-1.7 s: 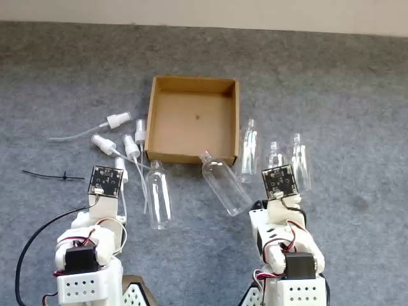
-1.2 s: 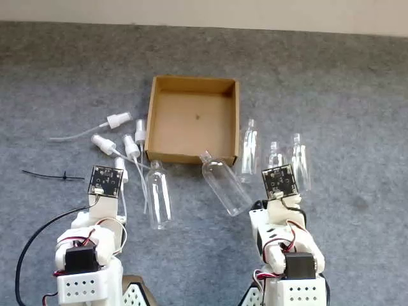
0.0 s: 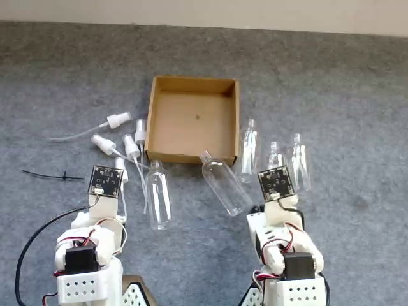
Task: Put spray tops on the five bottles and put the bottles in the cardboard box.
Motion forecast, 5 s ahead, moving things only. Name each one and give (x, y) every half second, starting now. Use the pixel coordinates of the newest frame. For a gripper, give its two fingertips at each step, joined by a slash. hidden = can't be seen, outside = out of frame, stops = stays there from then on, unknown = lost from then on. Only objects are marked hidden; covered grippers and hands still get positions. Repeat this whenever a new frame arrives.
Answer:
clear plastic bottle: (300, 163) (300, 163) (302, 164) hidden hidden hidden hidden hidden hidden hidden (353, 177)
clear plastic bottle: (225, 184) (225, 184) (225, 184) (225, 184) (225, 184) (224, 184) (218, 186) stops
left gripper: (107, 199)/(113, 200) (107, 199)/(113, 200) (107, 199)/(113, 200) (107, 199)/(113, 200) (107, 199)/(113, 200) (107, 199)/(113, 200) (107, 199)/(113, 200) (107, 199)/(113, 200) (107, 199)/(113, 200) (107, 199)/(113, 200) (93, 199)/(100, 200)
right gripper: (270, 197)/(277, 196) (270, 200)/(277, 198) (271, 193)/(284, 190) (283, 175)/(301, 171) (290, 164)/(311, 160) (288, 161)/(312, 159) (312, 165)/(335, 167) (326, 169)/(349, 172) (332, 170)/(354, 174) (334, 171)/(355, 176) (337, 157)/(359, 160)

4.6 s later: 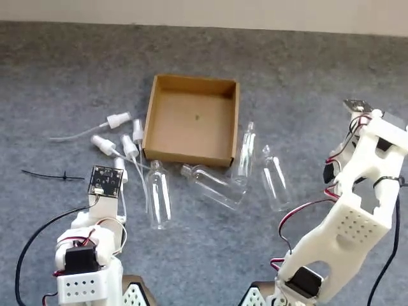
clear plastic bottle: hidden (353, 177) (326, 184) hidden hidden hidden (279, 128) (240, 131) (210, 150) (208, 161) (208, 161)
white spray top: (102, 126) (102, 126) (102, 126) (102, 126) (102, 126) hidden hidden (100, 69) (167, 58) (220, 63) (221, 69)
left gripper: (107, 199)/(113, 200) (89, 199)/(96, 200) (56, 142)/(71, 146) (88, 120)/(102, 132) (107, 114)/(117, 126) (107, 109)/(114, 119) (80, 82)/(90, 88) (80, 53)/(102, 58) (162, 28)/(190, 34) (219, 31)/(246, 39) (219, 37)/(245, 45)
right gripper: (334, 171)/(355, 176) (338, 153)/(360, 156) (314, 168)/(337, 165) (311, 171)/(334, 165) (305, 171)/(328, 164) (301, 169)/(324, 162) (279, 142)/(303, 135) (222, 127)/(252, 117) (189, 145)/(219, 130) (187, 156)/(215, 139) (187, 156)/(215, 139)

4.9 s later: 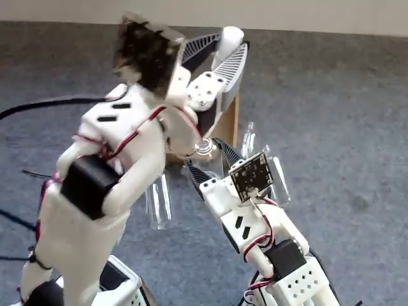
clear plastic bottle: (208, 161) (208, 161) (208, 161) (208, 161) (209, 162) (211, 163) (213, 164) (207, 134) (182, 118) (173, 124) (177, 123)
white spray top: (222, 68) (215, 73) (220, 94) (208, 129) (206, 138) (205, 141) (205, 144) (202, 108) (177, 89) (169, 95) (174, 95)
left gripper: (221, 35)/(247, 43) (210, 44)/(238, 52) (220, 67)/(243, 75) (201, 111)/(223, 117) (189, 117)/(212, 124) (179, 115)/(204, 123) (169, 112)/(195, 121) (147, 139)/(173, 148) (146, 152)/(171, 160) (154, 152)/(178, 160) (142, 150)/(168, 156)
right gripper: (187, 156)/(215, 139) (187, 156)/(215, 139) (187, 156)/(215, 139) (187, 157)/(215, 139) (188, 160)/(216, 140) (190, 163)/(217, 140) (192, 166)/(217, 141) (187, 130)/(216, 110) (163, 114)/(192, 98) (154, 118)/(183, 104) (157, 112)/(187, 100)

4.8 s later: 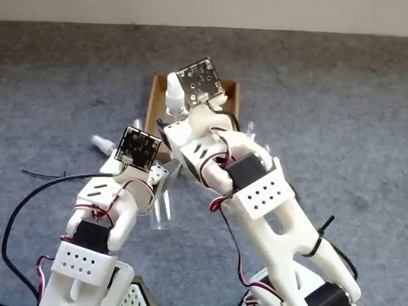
clear plastic bottle: (179, 131) (175, 110) (171, 90) (172, 87) (173, 85) stops
white spray top: (176, 101) (172, 86) (167, 71) (171, 68) (173, 66) hidden hidden (173, 66) stops
left gripper: (156, 153)/(180, 161) (121, 145)/(148, 149) (86, 138)/(116, 138) (86, 138)/(116, 138) (86, 138)/(116, 138) (86, 138)/(116, 138) (86, 138)/(116, 138) (86, 138)/(116, 138) (87, 139)/(117, 140) (89, 141)/(118, 142) (90, 142)/(119, 144)
right gripper: (159, 120)/(189, 108) (155, 100)/(184, 89) (150, 79)/(178, 69) (154, 75)/(182, 67) (156, 69)/(185, 61) (155, 62)/(187, 52) (153, 54)/(188, 42) (214, 61)/(250, 52) (255, 97)/(287, 92) (278, 143)/(305, 142) (285, 155)/(311, 155)

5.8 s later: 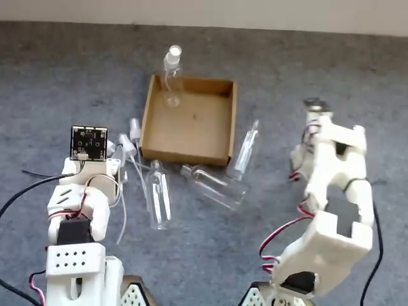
white spray top: (114, 150) (114, 150) (114, 150) (114, 150) (114, 150) (114, 150) (114, 150) (114, 150) (111, 144) (101, 119) (90, 95)
left gripper: (92, 143)/(121, 145) (92, 143)/(122, 145) (92, 143)/(122, 145) (92, 143)/(122, 145) (92, 143)/(122, 145) (92, 143)/(122, 145) (85, 143)/(113, 143) (77, 145)/(102, 137) (80, 138)/(100, 123) (76, 111)/(91, 99) (71, 85)/(83, 76)
right gripper: (297, 174)/(321, 175) (317, 177)/(339, 179) (317, 166)/(339, 168) (311, 174)/(333, 175) (310, 175)/(332, 176) (312, 171)/(334, 171) (308, 164)/(330, 161) (292, 166)/(315, 159) (281, 175)/(304, 166) stops

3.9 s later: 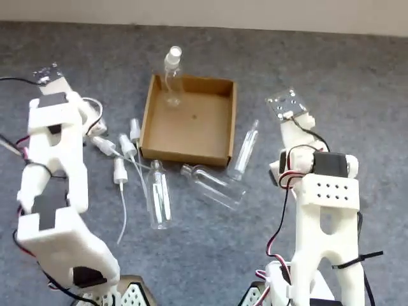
clear plastic bottle: hidden hidden hidden hidden (207, 154) (209, 163) (211, 170) stops
white spray top: (114, 150) (104, 126) (93, 101) (88, 84) (95, 81) (134, 69) (191, 67) (218, 91) (221, 91) (219, 99) (210, 133)
white spray top: (134, 161) (136, 159) (139, 157) stops
left gripper: (82, 145)/(102, 129) (77, 119)/(93, 106) (72, 92)/(85, 82) (70, 71)/(85, 65) (74, 62)/(103, 61) (116, 45)/(153, 49) (181, 41)/(212, 50) (213, 65)/(241, 76) (217, 62)/(246, 74) (215, 72)/(242, 84) (203, 114)/(229, 125)
right gripper: (281, 175)/(304, 166) (280, 174)/(303, 166) (278, 174)/(301, 166) (260, 169)/(284, 159) (209, 153)/(236, 138) (187, 155)/(214, 138) (189, 162)/(215, 146) stops

